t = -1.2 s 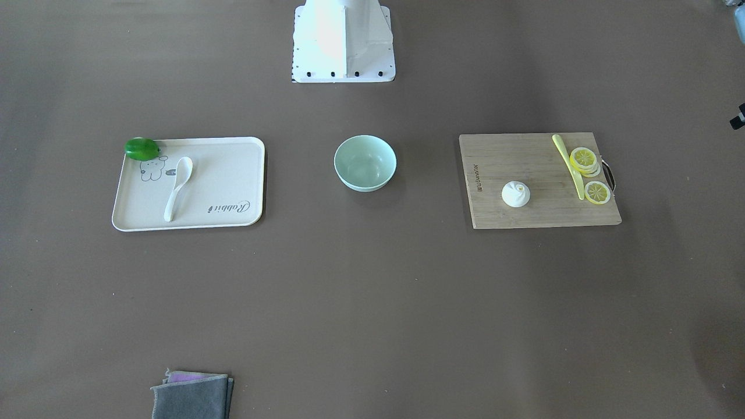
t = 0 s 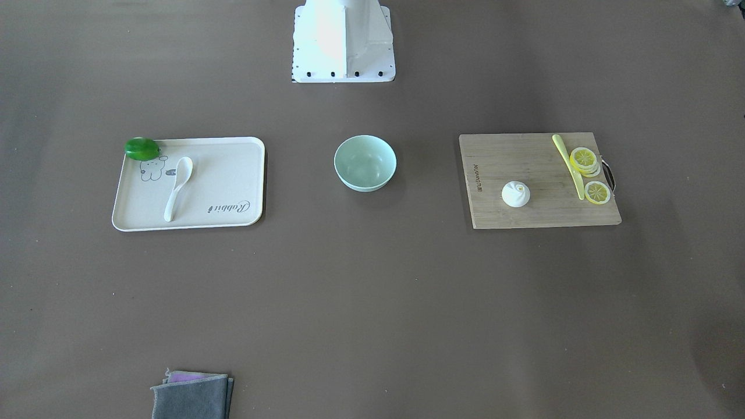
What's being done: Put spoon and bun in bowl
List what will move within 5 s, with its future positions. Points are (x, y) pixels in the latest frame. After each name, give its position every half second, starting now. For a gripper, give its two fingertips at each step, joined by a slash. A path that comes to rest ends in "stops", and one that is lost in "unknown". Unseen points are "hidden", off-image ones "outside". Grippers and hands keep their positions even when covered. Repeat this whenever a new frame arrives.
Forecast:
white spoon: (179, 186) (179, 186) (179, 186) (179, 186) (179, 186) (179, 186) (187, 188) (198, 190) (209, 191) (249, 178) (301, 158)
robot's left gripper: outside outside outside outside outside outside outside outside outside/(744, 129) (733, 141)/(697, 144) (704, 165)/(668, 168)
robot's right gripper: outside outside outside (92, 183)/(52, 176) (168, 176)/(129, 172) (190, 188)/(154, 185) (189, 193)/(161, 190) (184, 198)/(178, 196) (202, 202)/(196, 200) (249, 193)/(244, 189) (302, 166)/(298, 161)

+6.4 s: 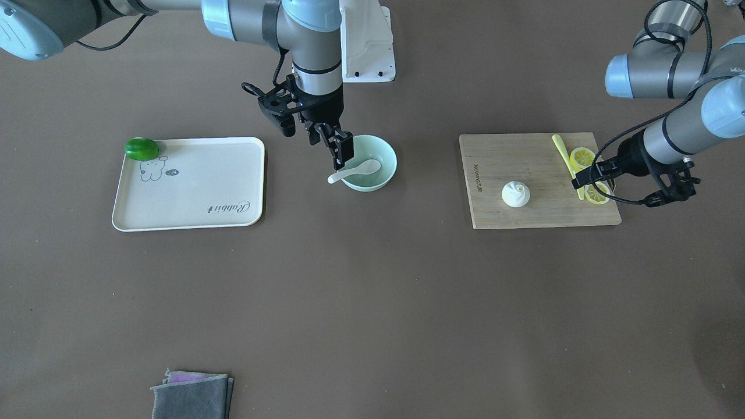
white bun: (516, 193) (515, 193) (514, 193) (513, 193) (461, 178) (405, 163) (376, 155) stops
robot's left gripper: (609, 176)/(576, 185) (559, 179)/(527, 191) (538, 181)/(509, 191) (518, 186)/(509, 189) (470, 183)/(466, 185) (391, 161)/(389, 163) (381, 135)/(367, 144) (425, 130)/(396, 148) (538, 167)/(503, 175) (668, 181)/(623, 177) outside/(728, 166)
robot's right gripper: (339, 167)/(317, 145) (309, 164)/(281, 139) (282, 170)/(252, 146) (271, 174)/(241, 150) (263, 175)/(232, 150) (237, 168)/(207, 143) (226, 168)/(195, 143) (210, 170)/(179, 145) (161, 179)/(121, 160) (84, 191)/(36, 181) outside

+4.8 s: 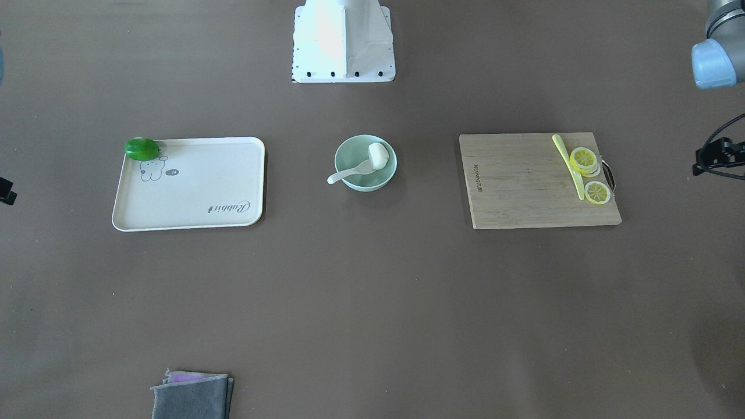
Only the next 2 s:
robot's left gripper: (744, 178)/(696, 171) outside outside stops
robot's right gripper: (15, 199)/outside outside outside stops

